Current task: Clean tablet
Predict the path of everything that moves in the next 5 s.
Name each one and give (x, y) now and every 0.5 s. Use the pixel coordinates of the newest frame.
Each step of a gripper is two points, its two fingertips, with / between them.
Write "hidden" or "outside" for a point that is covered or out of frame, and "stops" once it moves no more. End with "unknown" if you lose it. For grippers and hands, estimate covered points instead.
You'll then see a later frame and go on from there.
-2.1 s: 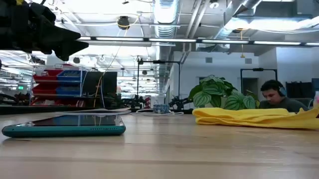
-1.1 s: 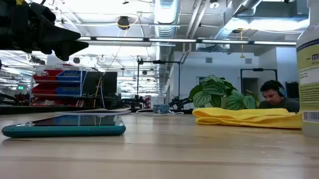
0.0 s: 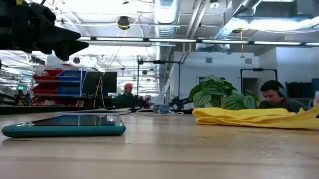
yellow cloth: (259, 118) (259, 118) (259, 118) (259, 118) (259, 118) (259, 118) (260, 118) (260, 118) (249, 117) (197, 89) (177, 66)
left gripper: (81, 35)/(89, 45) (81, 35)/(89, 45) (81, 35)/(89, 45) (81, 35)/(89, 45) (81, 35)/(89, 45) (81, 35)/(89, 45) (81, 33)/(88, 46) (81, 32)/(88, 47) (81, 32)/(88, 47) (81, 36)/(89, 50) (91, 20)/(92, 21)
right gripper: outside outside outside outside outside (216, 81)/(211, 74) (217, 100)/(209, 93) (218, 119)/(207, 113) (199, 121)/(197, 117) (175, 57)/(173, 55) (163, 28)/(162, 27)

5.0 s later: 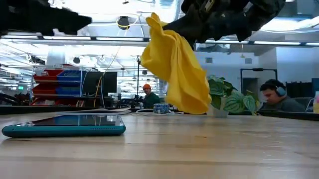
yellow cloth: (177, 66) (174, 59) (181, 59) (189, 76) (138, 98) (123, 103) (112, 104) (106, 104) (100, 105) (96, 105) (97, 104)
left gripper: (91, 20)/(92, 21) (133, 45)/(142, 34) (157, 66)/(155, 50) (151, 63)/(150, 60) (112, 68)/(114, 66) (101, 80)/(103, 78) (91, 82)/(94, 79) (81, 82)/(86, 78) (71, 83)/(78, 77) (65, 84)/(73, 76) (75, 85)/(79, 78)
right gripper: (163, 28)/(162, 27) (161, 19)/(160, 18) (164, 13)/(163, 12) (176, 35)/(175, 33) (167, 50)/(166, 47) (171, 70)/(171, 60) (165, 90)/(162, 81) (152, 93)/(150, 87) (139, 96)/(137, 92) (129, 100)/(127, 97) (134, 104)/(132, 101)

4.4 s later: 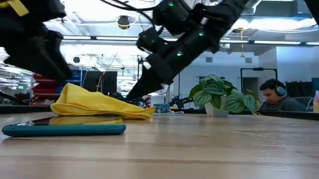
left gripper: (63, 84)/(71, 76) (73, 85)/(78, 78) (82, 86)/(84, 80) (85, 85)/(85, 80) (76, 81)/(77, 79) stops
right gripper: (128, 99)/(127, 96) (133, 103)/(131, 100) (137, 107)/(135, 104) (139, 108)/(136, 104) (137, 105)/(133, 97) (141, 107)/(135, 102) (142, 109)/(136, 104) (144, 110)/(137, 104) (138, 118)/(135, 108) (146, 112)/(147, 107) (140, 109)/(139, 100)

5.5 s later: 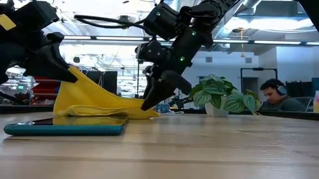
yellow cloth: (94, 100) (96, 97) (95, 96) (94, 96) (94, 96) (95, 95) (96, 95) (95, 96) (96, 95) (101, 95) (105, 99)
left gripper: (77, 82)/(77, 79) (80, 74)/(81, 72) (82, 71)/(82, 69) (82, 71)/(83, 69) (82, 71)/(83, 69) (82, 71)/(83, 69) (82, 72)/(83, 69) (82, 71)/(83, 69) (83, 71)/(84, 69) (86, 71)/(86, 69) (85, 75)/(86, 72)
right gripper: (143, 110)/(143, 102) (143, 101)/(143, 95) (146, 99)/(144, 95) (147, 104)/(142, 98) (145, 108)/(137, 102) (148, 110)/(144, 105) (150, 112)/(149, 106) (148, 111)/(147, 102) (146, 106)/(146, 101) (136, 87)/(137, 84) (141, 89)/(141, 85)

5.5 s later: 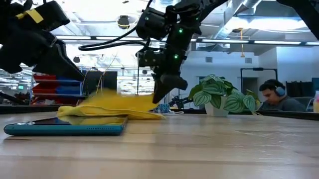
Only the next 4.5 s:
yellow cloth: (110, 107) (110, 109) (110, 111) (110, 111) (110, 106) (104, 102) (102, 106) (103, 110) (106, 110) (111, 110)
left gripper: (82, 81)/(85, 78) (77, 85)/(82, 81) (72, 90)/(79, 84) (70, 92)/(78, 86) (70, 92)/(77, 86) (66, 90)/(73, 85) (64, 89)/(69, 84) stops
right gripper: (155, 103)/(153, 98) (150, 102)/(145, 96) (146, 100)/(137, 93) (117, 104)/(111, 96) (107, 89)/(105, 85) (96, 78)/(95, 76) (92, 80)/(91, 77) (129, 100)/(125, 97) (155, 112)/(151, 107) (160, 112)/(157, 107)

